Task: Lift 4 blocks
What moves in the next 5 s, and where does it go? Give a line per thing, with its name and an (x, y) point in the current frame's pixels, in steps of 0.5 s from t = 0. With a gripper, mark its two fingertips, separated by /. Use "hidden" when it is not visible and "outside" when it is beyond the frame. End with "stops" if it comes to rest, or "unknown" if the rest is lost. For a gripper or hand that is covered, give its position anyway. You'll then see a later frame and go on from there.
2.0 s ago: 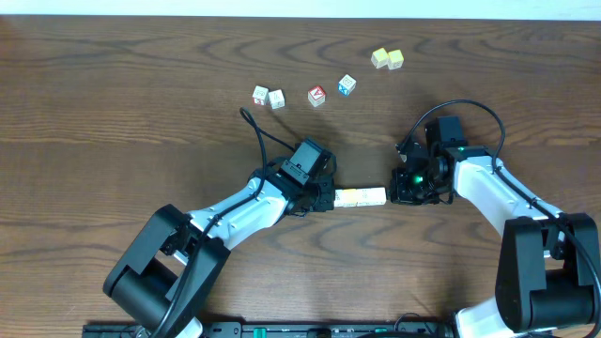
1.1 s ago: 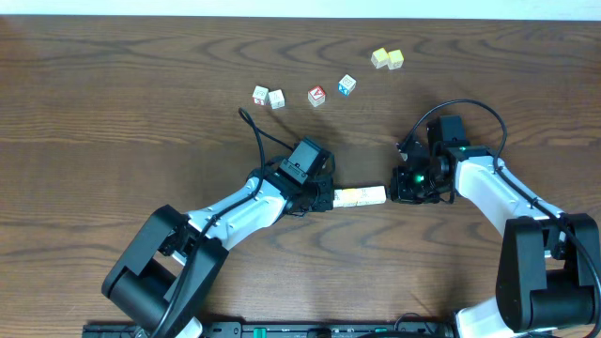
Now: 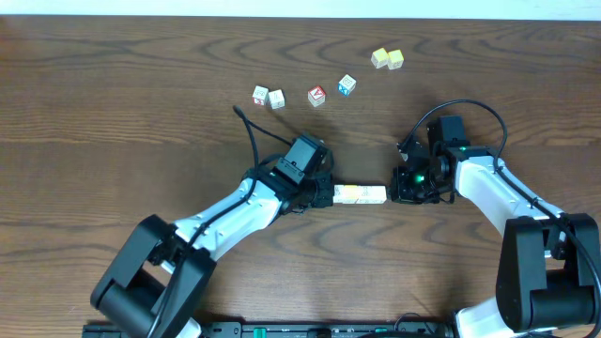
white letter block: (338, 193) (338, 192) (338, 191) (338, 190) (338, 187) (338, 185) (338, 183) stops
yellow-topped letter block: (351, 194) (351, 193) (351, 191) (351, 190) (352, 187) (352, 184) (353, 182) stops
white letter block: (365, 194) (365, 194) (365, 191) (365, 190) (366, 187) (367, 183) (368, 181) stops
white letter block: (379, 194) (380, 194) (380, 191) (380, 190) (381, 187) (382, 182) (384, 180) stops
robot's left gripper: (328, 193)/(330, 193) (329, 192)/(330, 192) (328, 191)/(330, 191) (328, 189)/(330, 189) (329, 185)/(330, 185) (329, 185)/(330, 185) (329, 184)/(330, 184) stops
robot's right gripper: (385, 194)/(385, 194) (386, 194)/(386, 194) (387, 189)/(387, 189) (386, 190)/(386, 190) (387, 186)/(387, 186) (389, 176)/(389, 176) stops

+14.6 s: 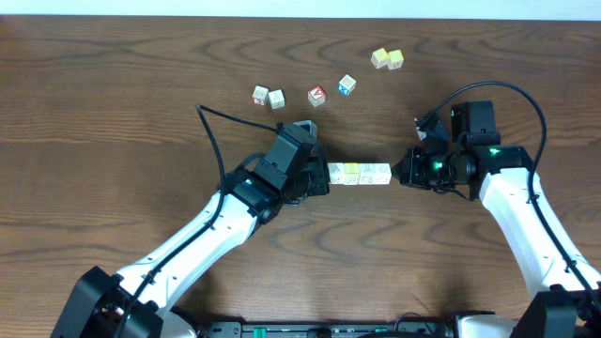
robot's right gripper: (389, 172)/(389, 172) (389, 172)/(389, 172) (389, 172)/(389, 172) (389, 172)/(389, 172) (390, 172)/(390, 172) (389, 172)/(389, 172) (387, 174)/(387, 174) (388, 175)/(388, 175) (387, 178)/(387, 178) (386, 179)/(386, 179) (385, 185)/(385, 185)

